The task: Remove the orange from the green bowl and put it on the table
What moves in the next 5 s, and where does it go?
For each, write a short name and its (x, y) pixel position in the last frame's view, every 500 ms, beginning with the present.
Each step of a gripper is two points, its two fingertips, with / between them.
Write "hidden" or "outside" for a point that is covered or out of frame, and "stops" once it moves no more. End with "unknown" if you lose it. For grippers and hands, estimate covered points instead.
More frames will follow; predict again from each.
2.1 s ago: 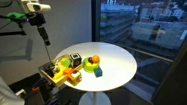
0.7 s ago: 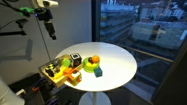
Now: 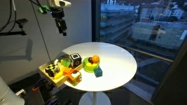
gripper: (64, 36)/(61, 34) (72, 39)/(67, 36) (78, 41)/(72, 38) (79, 41)/(73, 38) (80, 41)/(74, 38) (87, 40)/(81, 37) (94, 43)/(89, 40) (99, 48)/(93, 45) (99, 51)/(94, 48) (99, 55)/(93, 52) (98, 58)/(93, 55)

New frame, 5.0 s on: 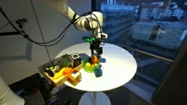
orange: (96, 59) (96, 59) (96, 59) (96, 55) (96, 56) (95, 58) (95, 59) (95, 60) (93, 65) (92, 71) (91, 74)
gripper: (98, 58)/(93, 55) (98, 60)/(93, 57) (98, 59)/(93, 57) (97, 55)/(93, 52) (95, 55)/(91, 52) (96, 58)/(91, 55) (97, 60)/(92, 57) (97, 60)/(92, 57) (95, 65)/(90, 62) (93, 72)/(88, 68) (93, 75)/(88, 71)

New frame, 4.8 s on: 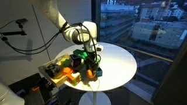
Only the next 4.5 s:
gripper: (93, 74)/(88, 70) (93, 76)/(88, 72) (93, 76)/(88, 72) (94, 75)/(87, 70) (94, 70)/(86, 66) (90, 66)/(83, 61) (86, 56)/(78, 52) (80, 49)/(72, 46) (77, 46)/(69, 43) (76, 47)/(68, 44)

